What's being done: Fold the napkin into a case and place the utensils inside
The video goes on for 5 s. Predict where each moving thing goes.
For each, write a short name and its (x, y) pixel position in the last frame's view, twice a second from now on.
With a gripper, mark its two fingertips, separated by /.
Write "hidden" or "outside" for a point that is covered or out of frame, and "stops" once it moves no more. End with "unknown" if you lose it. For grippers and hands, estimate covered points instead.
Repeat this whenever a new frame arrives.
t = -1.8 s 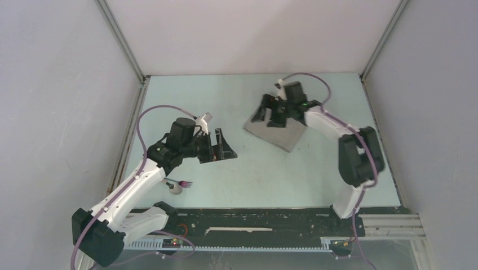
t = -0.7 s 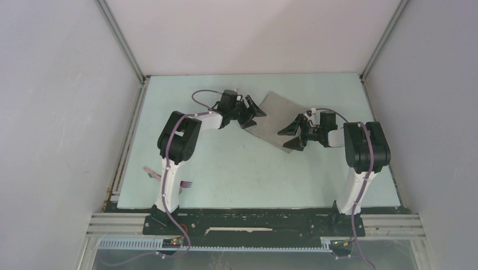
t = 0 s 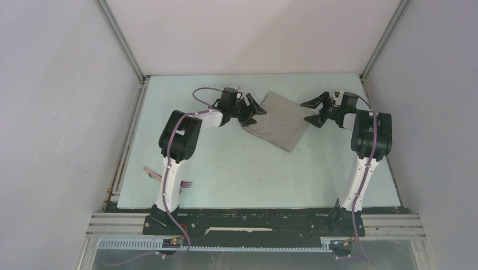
grey cloth napkin: (279, 121) (279, 121) (279, 121) (279, 121) (279, 121) (279, 121) (280, 122) (286, 129) (292, 136) stops
robot's left gripper: (257, 121)/(266, 113) (257, 122)/(266, 113) (256, 122)/(265, 113) (255, 119)/(265, 109) (241, 123)/(252, 117) (229, 136)/(241, 133) (228, 137)/(240, 134) (229, 138)/(241, 135) (231, 140)/(242, 139) (225, 139)/(237, 137) (224, 138)/(236, 137)
robot's right gripper: (301, 105)/(304, 117) (269, 84)/(275, 93) (260, 80)/(265, 90) (274, 79)/(283, 91) (290, 144)/(299, 155) (291, 146)/(295, 152) (291, 148)/(291, 148) (307, 159)/(307, 159) (317, 151)/(331, 153) (263, 147)/(268, 143) (261, 150)/(265, 147)

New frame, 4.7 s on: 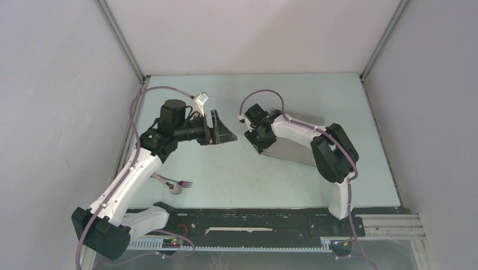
robot's left gripper: (224, 138)/(236, 137) (224, 140)/(236, 139) (224, 141)/(236, 139) (224, 141)/(236, 139) (225, 142)/(237, 140) (226, 141)/(238, 139) (228, 142)/(239, 139) (229, 142)/(240, 138) (229, 142)/(240, 139) (229, 141)/(240, 138) (235, 143)/(247, 137)
robot's right gripper: (260, 152)/(266, 147) (261, 151)/(265, 148) (263, 153)/(265, 151) (264, 152)/(264, 152) (265, 150)/(265, 150) (285, 133)/(285, 133) (306, 126)/(306, 126) (316, 121)/(316, 121) (317, 118)/(317, 118) (318, 118)/(318, 118) (317, 116)/(330, 120)

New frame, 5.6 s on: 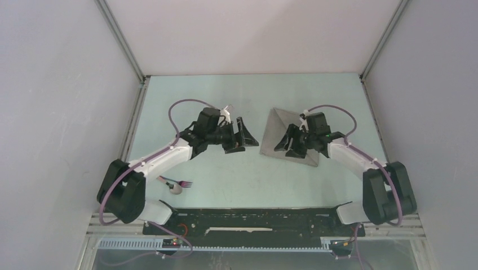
grey cloth napkin: (292, 136) (292, 136) (292, 136) (292, 136) (292, 136) (292, 136) (294, 144) (300, 152) (305, 157) stops
robot's left gripper: (245, 149)/(258, 144) (240, 155)/(253, 151) (241, 158)/(254, 153) (242, 157)/(254, 153) (242, 156)/(253, 152) (240, 157)/(251, 154) (237, 157)/(248, 155) (236, 157)/(247, 155) (236, 158)/(247, 156) stops
robot's right gripper: (276, 149)/(286, 154) (273, 116)/(279, 124) (276, 102)/(279, 111) (274, 99)/(278, 107) (268, 106)/(277, 111) (259, 134)/(273, 136) (259, 144)/(272, 145) (288, 166)/(302, 173) (314, 155)/(326, 170) (318, 139)/(328, 155) (319, 137)/(331, 151)

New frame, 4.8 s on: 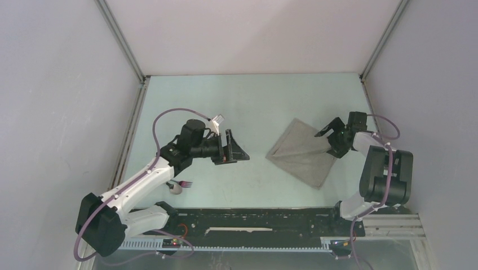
grey cloth napkin: (305, 153) (305, 153) (304, 151) (296, 149) stops
robot's left gripper: (237, 161)/(249, 157) (238, 160)/(249, 157) (238, 160)/(249, 157) (241, 163)/(253, 160) (260, 160)/(272, 157) (269, 160)/(280, 157) (272, 154)/(276, 154) (268, 162)/(271, 162) (269, 161)/(274, 161) (273, 161)/(273, 161) (267, 161)/(267, 161)
robot's right gripper: (317, 137)/(328, 151) (321, 138)/(334, 152) (314, 129)/(326, 142) (295, 128)/(310, 136) (312, 124)/(326, 134) (314, 127)/(323, 138) (313, 123)/(324, 133) (312, 125)/(321, 133) (315, 125)/(323, 133) (315, 126)/(323, 134) (318, 128)/(325, 137)

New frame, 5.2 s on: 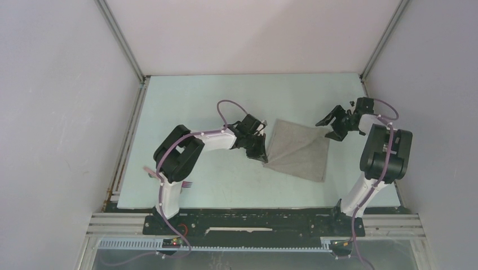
robot's right gripper: (317, 125)/(325, 135) (312, 123)/(319, 133) (313, 119)/(322, 129) (286, 118)/(294, 123) (279, 119)/(284, 122) (278, 122)/(282, 124) (280, 123)/(281, 123) (281, 120)/(281, 120) (276, 123)/(281, 125) (276, 122)/(279, 123) (273, 120)/(277, 122)

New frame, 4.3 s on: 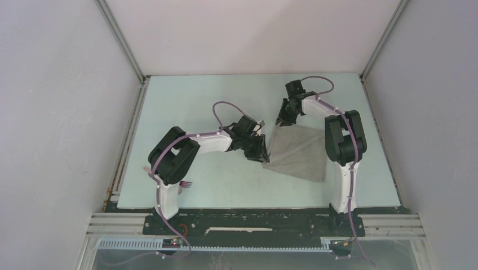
robot's left gripper: (264, 161)/(269, 161) (263, 162)/(270, 162) (264, 162)/(271, 162) (266, 163)/(269, 162) (266, 163)/(269, 162) (261, 163)/(269, 162) (272, 153)/(273, 153) (271, 162)/(271, 162) (270, 146)/(277, 146) (252, 158)/(260, 159) (244, 157)/(253, 158)
robot's right gripper: (277, 124)/(280, 125) (274, 122)/(277, 123) (274, 117)/(280, 119) (274, 121)/(279, 124) (272, 121)/(276, 123) (270, 118)/(275, 121) (286, 111)/(295, 118) (298, 124)/(307, 132) (290, 132)/(306, 138) (305, 157)/(318, 169) (312, 155)/(321, 169)

